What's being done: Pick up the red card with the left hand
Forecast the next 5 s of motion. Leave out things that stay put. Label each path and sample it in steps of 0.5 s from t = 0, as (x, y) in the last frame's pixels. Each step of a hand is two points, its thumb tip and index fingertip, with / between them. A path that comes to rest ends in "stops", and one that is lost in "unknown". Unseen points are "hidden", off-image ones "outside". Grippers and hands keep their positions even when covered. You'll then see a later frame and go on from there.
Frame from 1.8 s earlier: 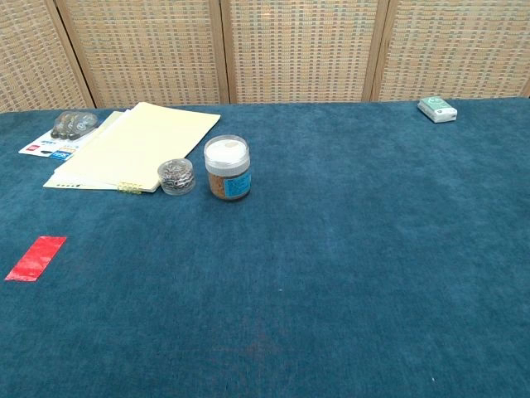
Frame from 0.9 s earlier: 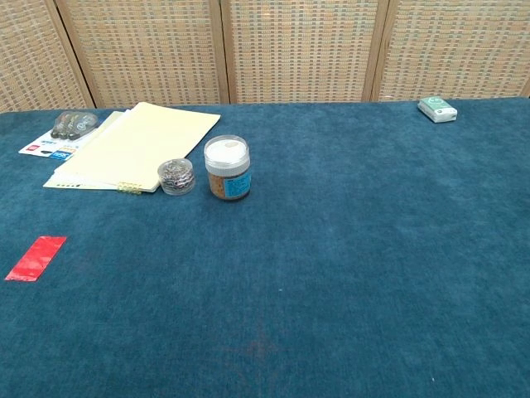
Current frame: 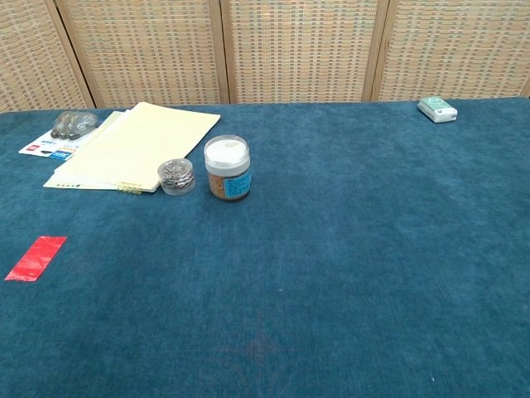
left robot hand: outside (0, 257)/(6, 175) (0, 273)/(28, 191) (5, 282)/(49, 201) (16, 281)/(61, 203) (27, 277)/(72, 201) (38, 257)/(75, 182) (39, 242)/(69, 165) (20, 247)/(42, 195) (12, 262)/(25, 233) (18, 273)/(27, 252)

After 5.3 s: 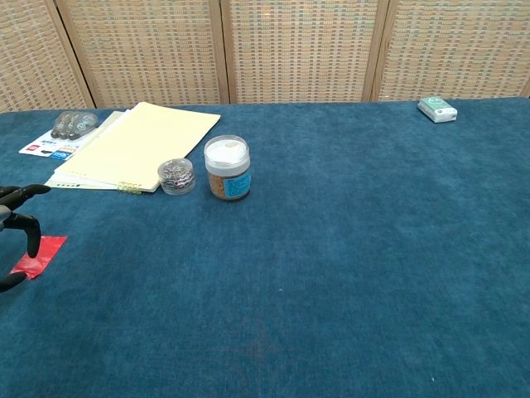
red tape strip: (37, 257) (37, 257) (37, 257) (37, 257) (37, 257) (37, 256) (38, 251) (34, 242) (30, 226) (33, 195) (27, 192)
left robot hand: (25, 275)/(32, 255) (33, 280)/(40, 262) (34, 281)/(40, 264) (35, 279)/(39, 265) (35, 274)/(36, 266) (33, 270)/(31, 266) (29, 261)/(28, 257) (27, 235)/(25, 231) (20, 209)/(18, 204) (16, 178)/(16, 169) (19, 163)/(28, 138)

